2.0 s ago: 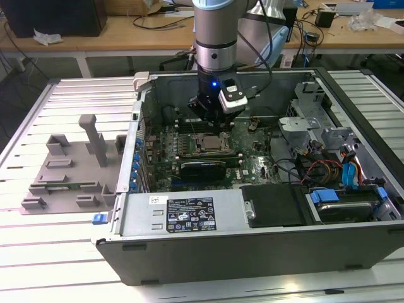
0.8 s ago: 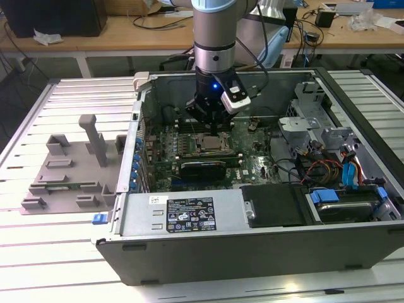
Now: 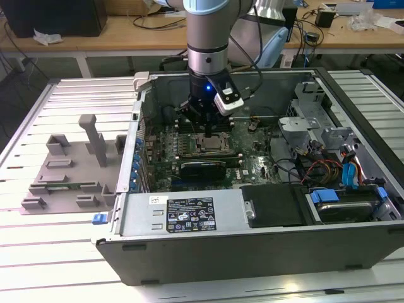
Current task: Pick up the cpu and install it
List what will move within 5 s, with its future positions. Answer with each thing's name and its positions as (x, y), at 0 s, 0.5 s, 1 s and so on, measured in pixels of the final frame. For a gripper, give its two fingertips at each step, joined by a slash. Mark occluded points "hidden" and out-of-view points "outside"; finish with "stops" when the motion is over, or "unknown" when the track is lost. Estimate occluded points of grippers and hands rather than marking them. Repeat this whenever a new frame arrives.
gripper: (208, 137)/(208, 137) (206, 138)/(206, 138) (206, 139)/(206, 139) (206, 140)/(206, 140) (206, 142)/(206, 142) (202, 143)/(202, 143) stops

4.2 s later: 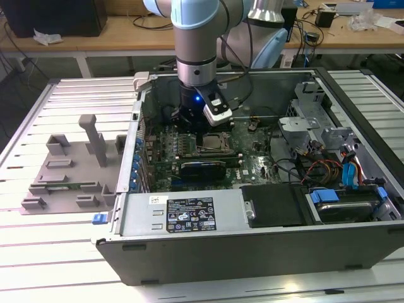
gripper: (200, 144)/(200, 144) (200, 143)/(200, 143) (200, 142)/(200, 142) (201, 142)/(200, 142) (202, 142)/(202, 142) (203, 142)/(203, 142) (203, 141)/(203, 141) (203, 137)/(203, 137) (203, 135)/(203, 135) (209, 135)/(208, 135) (214, 136)/(213, 136)

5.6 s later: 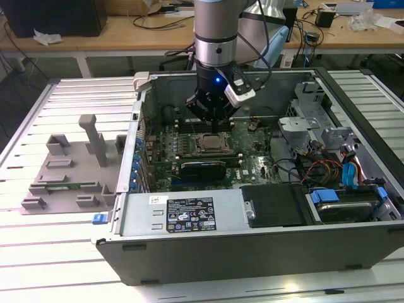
gripper: (215, 132)/(214, 132) (215, 131)/(214, 131) (215, 131)/(214, 131) (215, 131)/(214, 131) (212, 131)/(212, 131) (210, 131)/(209, 131) (205, 131)/(205, 131) (200, 131)/(200, 131) (194, 132)/(194, 132) (190, 132)/(189, 132) (187, 132)/(187, 132)

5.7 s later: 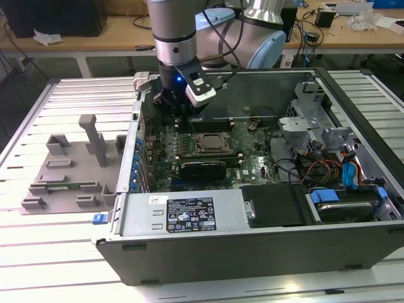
hooked metal CPU socket lever: (193, 127) (193, 127) (193, 127) (193, 127) (193, 127) (193, 127) (196, 127) (201, 127) (206, 127) stops
gripper: (186, 129)/(186, 129) (185, 125)/(184, 125) (182, 123)/(182, 123) (183, 119)/(182, 119) (183, 117)/(182, 117) (184, 117)/(183, 117) (191, 117)/(191, 117) (199, 117)/(198, 117) (203, 117)/(203, 117) (203, 118)/(203, 118) (203, 121)/(203, 121)

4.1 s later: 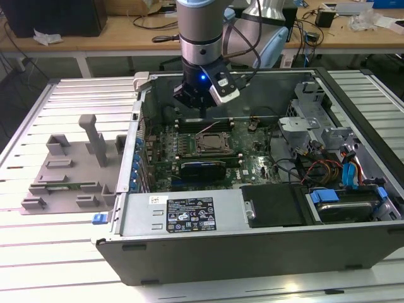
gripper: (203, 117)/(203, 117) (203, 118)/(203, 118) (204, 122)/(203, 122) (205, 125)/(204, 125) (205, 125)/(205, 125) (206, 126)/(206, 126) (207, 126)/(207, 126) (208, 127)/(208, 127) stops

